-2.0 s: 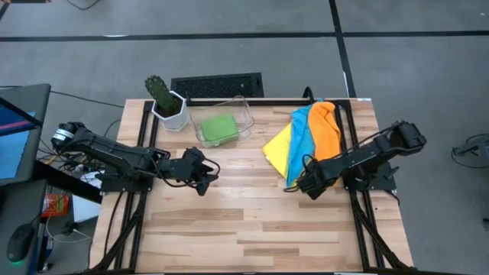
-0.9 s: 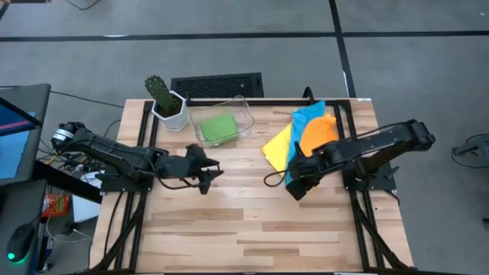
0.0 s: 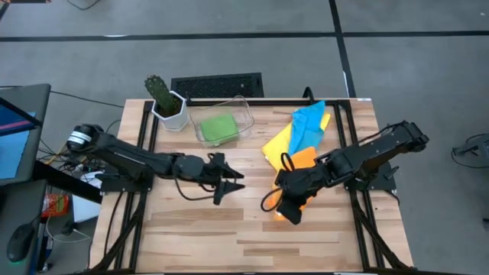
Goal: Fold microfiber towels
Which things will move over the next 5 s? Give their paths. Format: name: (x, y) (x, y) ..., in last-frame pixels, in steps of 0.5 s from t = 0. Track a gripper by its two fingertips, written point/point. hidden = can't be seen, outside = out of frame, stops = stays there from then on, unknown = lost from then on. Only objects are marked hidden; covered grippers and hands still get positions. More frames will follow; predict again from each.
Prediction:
orange microfiber towel: (295, 183) (293, 188) (287, 193) (284, 194) (275, 192) (261, 185) (248, 168) (240, 166) (233, 200) (232, 165) (235, 165)
robot's left gripper: (244, 177)/(245, 186) (255, 195)/(256, 205) (261, 197)/(261, 207) (260, 201)/(260, 208) (249, 199)/(249, 199) (216, 166)/(216, 166) (206, 142)/(206, 142) (194, 165)/(194, 165) (191, 159)/(191, 159) (189, 138)/(189, 138) (189, 175)/(189, 175)
robot's right gripper: (277, 209)/(277, 209) (267, 203)/(267, 203) (262, 200)/(262, 200) (261, 201)/(261, 200) (274, 214)/(274, 214) (277, 215)/(278, 215) (277, 164)/(277, 163) (280, 189)/(280, 189) (278, 170)/(278, 169) (271, 139)/(271, 138) (275, 182)/(275, 182)

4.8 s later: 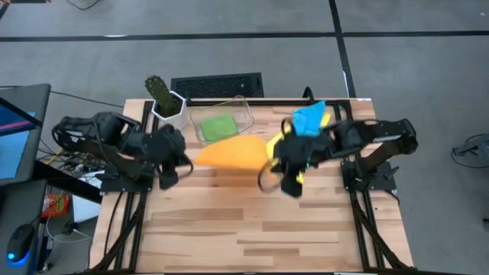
orange microfiber towel: (235, 154) (237, 180) (235, 149) (236, 179) (234, 212) (240, 215) (241, 210) stops
robot's left gripper: (187, 164)/(187, 164) (192, 145)/(192, 145) (194, 126)/(194, 126) (193, 191)/(193, 191) (193, 228)/(193, 228) (195, 234)/(195, 234) (207, 205)/(207, 205) (211, 192)/(211, 192) (213, 185)/(213, 187) (209, 188)/(208, 198) (208, 219)/(204, 229)
robot's right gripper: (273, 173)/(273, 173) (274, 153)/(274, 153) (273, 138)/(273, 138) (271, 208)/(271, 207) (263, 236)/(263, 235) (272, 239)/(272, 239) (277, 212)/(277, 212) (277, 203)/(277, 203) (275, 199)/(276, 196) (276, 197)/(278, 187) (268, 235)/(269, 224)

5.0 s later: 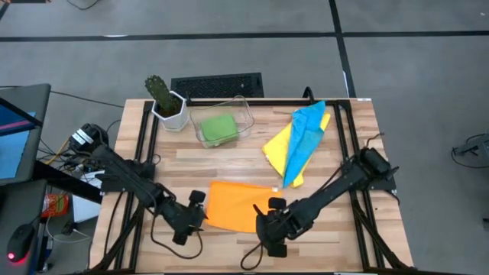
robot's right gripper: (268, 235)/(269, 224) (274, 242)/(274, 231) (278, 236)/(278, 226) (271, 240)/(272, 230) (269, 234)/(269, 232) (269, 234)/(269, 232) (271, 238)/(271, 235) (272, 238)/(272, 229) (273, 239)/(273, 230) (276, 234)/(276, 229) (275, 234)/(275, 234)

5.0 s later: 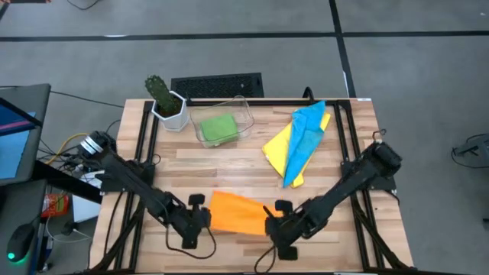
orange microfiber towel: (242, 215) (241, 170) (236, 166) (236, 198) (237, 213) (239, 217) (241, 219) (244, 214) (245, 205) stops
robot's left gripper: (207, 224)/(207, 224) (207, 157)/(207, 157) (204, 168)/(204, 168) (199, 210)/(199, 211) (200, 219)/(199, 226) (219, 211)/(219, 216) (226, 217)/(226, 217) (232, 202)/(232, 202) (239, 191)/(239, 191) (244, 219)/(244, 219) (240, 231)/(240, 231)
robot's right gripper: (275, 234)/(275, 234) (283, 161)/(283, 161) (271, 176)/(271, 176) (267, 219)/(267, 219) (266, 236)/(266, 235) (266, 247)/(266, 246) (263, 249)/(263, 248) (266, 240)/(266, 240) (264, 236)/(264, 235) (260, 239)/(259, 238) (257, 236)/(257, 235)

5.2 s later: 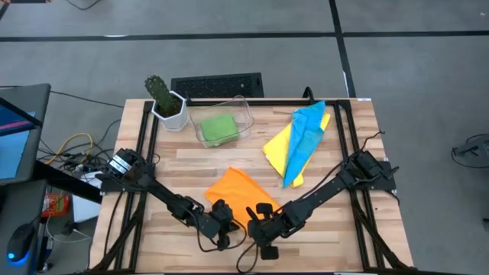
orange microfiber towel: (245, 201) (245, 202) (245, 203) (245, 205) (244, 209) (244, 210) (248, 212) (252, 213) (249, 210) (246, 206) (246, 205)
robot's left gripper: (239, 229)/(239, 229) (243, 221)/(243, 221) (242, 229)/(242, 229) (241, 228)/(241, 228) (241, 228)/(241, 228) (238, 225)/(238, 225) (228, 215)/(228, 215) (239, 212)/(239, 212) (238, 207)/(238, 207) (229, 198)/(229, 198) (225, 208)/(225, 208)
robot's right gripper: (256, 236)/(256, 235) (259, 240)/(258, 239) (259, 240)/(258, 239) (260, 243)/(260, 242) (253, 244)/(252, 243) (245, 233)/(245, 232) (246, 233)/(246, 232) (244, 235)/(244, 234) (235, 220)/(235, 219) (232, 217)/(232, 217) (233, 216)/(233, 215)

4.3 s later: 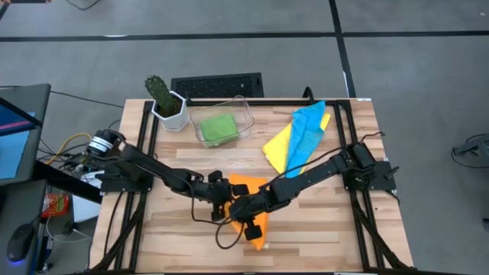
orange microfiber towel: (247, 207) (246, 206) (245, 204) (244, 203) (242, 201) (241, 199) stops
robot's left gripper: (232, 200)/(232, 200) (226, 201)/(226, 201) (227, 210)/(227, 210) (225, 212)/(225, 212) (216, 203)/(216, 203) (214, 205)/(214, 205) (215, 203)/(215, 203) (216, 197)/(216, 197) (217, 194)/(217, 194) (227, 191)/(227, 191) (230, 192)/(228, 197)
robot's right gripper: (233, 218)/(233, 217) (233, 217)/(233, 216) (229, 212)/(229, 211) (228, 209)/(228, 208) (224, 207)/(224, 206) (220, 196)/(220, 195) (220, 188)/(219, 186) (220, 179)/(220, 172) (232, 185)/(233, 177) (250, 209)/(251, 202) (249, 213)/(250, 205)

